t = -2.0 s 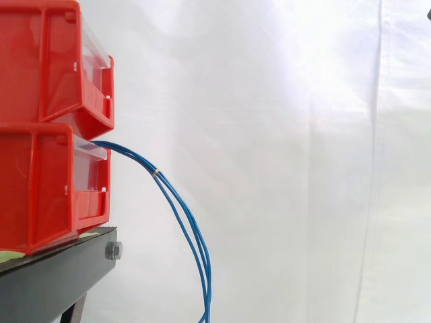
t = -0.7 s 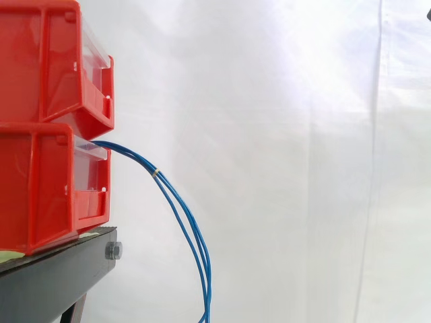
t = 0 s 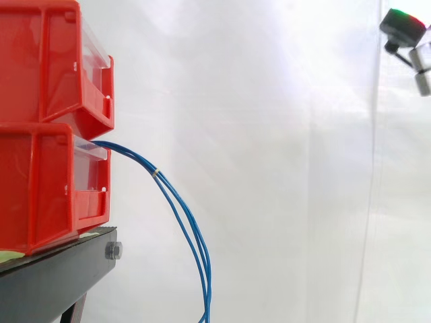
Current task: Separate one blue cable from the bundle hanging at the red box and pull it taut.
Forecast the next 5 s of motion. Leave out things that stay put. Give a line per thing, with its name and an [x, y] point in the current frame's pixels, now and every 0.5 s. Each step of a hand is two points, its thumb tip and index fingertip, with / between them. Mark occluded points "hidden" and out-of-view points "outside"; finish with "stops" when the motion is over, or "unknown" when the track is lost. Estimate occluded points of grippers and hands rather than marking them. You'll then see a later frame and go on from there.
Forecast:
five-fingered robot hand: [430, 0]/[416, 0] [416, 51]/[362, 96] [370, 96]/[317, 132] [322, 143]/[271, 171] [262, 194]/[213, 217] [218, 182]/[160, 210] [216, 128]/[149, 165] [215, 149]/[152, 182] [212, 179]/[154, 204] [206, 178]/[150, 197] [205, 179]/[158, 190]

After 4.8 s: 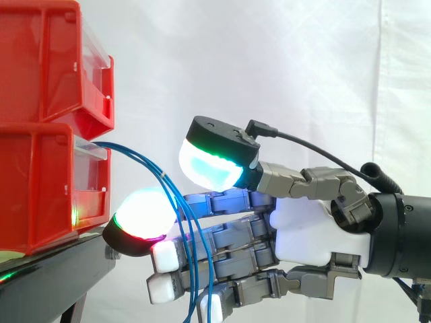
blue cable bundle: [182, 204] [189, 199] [198, 194] [206, 190] [211, 188] [221, 179] [242, 160] [249, 160] [251, 158] [251, 157] [251, 154]
five-fingered robot hand: [203, 182]/[154, 196] [207, 175]/[164, 181] [207, 170]/[172, 174] [208, 167]/[179, 169] [209, 169]/[183, 168] [220, 162]/[193, 162] [245, 143]/[216, 146] [258, 139]/[221, 145] [265, 145]/[222, 143] [270, 154]/[222, 140] [252, 128]/[221, 138]

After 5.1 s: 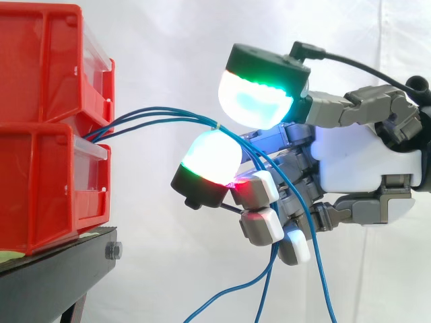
blue cable bundle: [251, 153] [252, 151] [256, 146] [260, 144] [263, 140] [262, 136] [259, 133] [257, 129] [259, 126] [264, 124] [265, 122]
five-fingered robot hand: [248, 121]/[221, 137] [261, 139]/[221, 134] [250, 129]/[224, 132] [257, 125]/[224, 129] [248, 113]/[223, 124] [244, 107]/[220, 119] [246, 107]/[216, 114] [248, 106]/[213, 110] [249, 103]/[213, 106] [248, 99]/[216, 104] [248, 99]/[219, 103]

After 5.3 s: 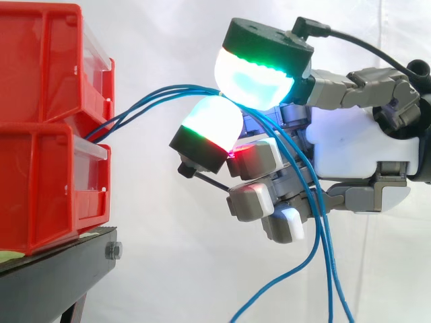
blue cable bundle: [263, 120] [272, 118] [278, 118] [278, 121] [278, 123] [270, 127] [266, 133] [264, 140] [262, 146] [261, 141] [261, 136]
five-fingered robot hand: [248, 102]/[222, 103] [244, 85]/[226, 101] [244, 78]/[229, 101] [248, 85]/[229, 104] [252, 92]/[230, 106] [245, 97]/[224, 110] [248, 111]/[222, 114] [255, 123]/[226, 123] [261, 135]/[231, 134] [261, 122]/[229, 129] [257, 116]/[228, 122]

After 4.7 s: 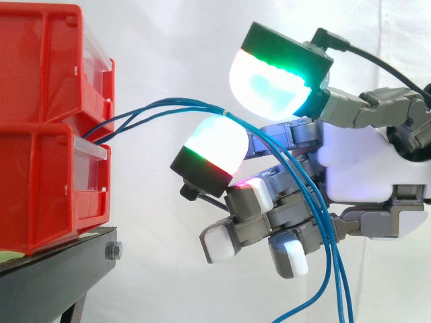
blue cable bundle: [261, 136] [261, 135] [261, 133] [261, 132] [263, 132] [265, 133] [267, 133] [269, 131] stops
five-fingered robot hand: [259, 110]/[227, 123] [256, 120]/[228, 121] [260, 121]/[230, 119] [262, 122]/[231, 118] [261, 117]/[232, 119] [259, 112]/[233, 120] [260, 110]/[234, 120] [264, 113]/[237, 120] [268, 117]/[239, 119] [270, 119]/[242, 120] [267, 120]/[243, 123]

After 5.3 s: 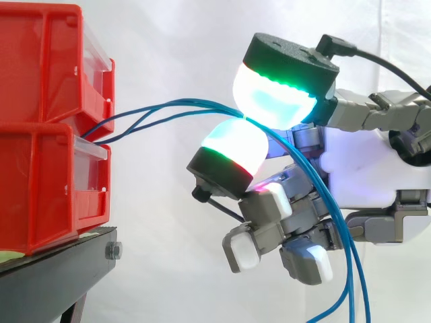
blue cable bundle: [271, 133] [269, 128] [267, 124] [265, 128] [264, 131] [263, 131] [261, 130] [259, 128] [261, 127] [264, 126] [266, 125]
five-fingered robot hand: [265, 120]/[244, 124] [280, 129]/[244, 119] [298, 143]/[245, 115] [272, 124]/[242, 119] [263, 120]/[240, 122] [267, 124]/[241, 122] [277, 131]/[241, 120] [281, 134]/[242, 119] [276, 128]/[241, 118] [267, 118]/[240, 116] [258, 108]/[239, 114]

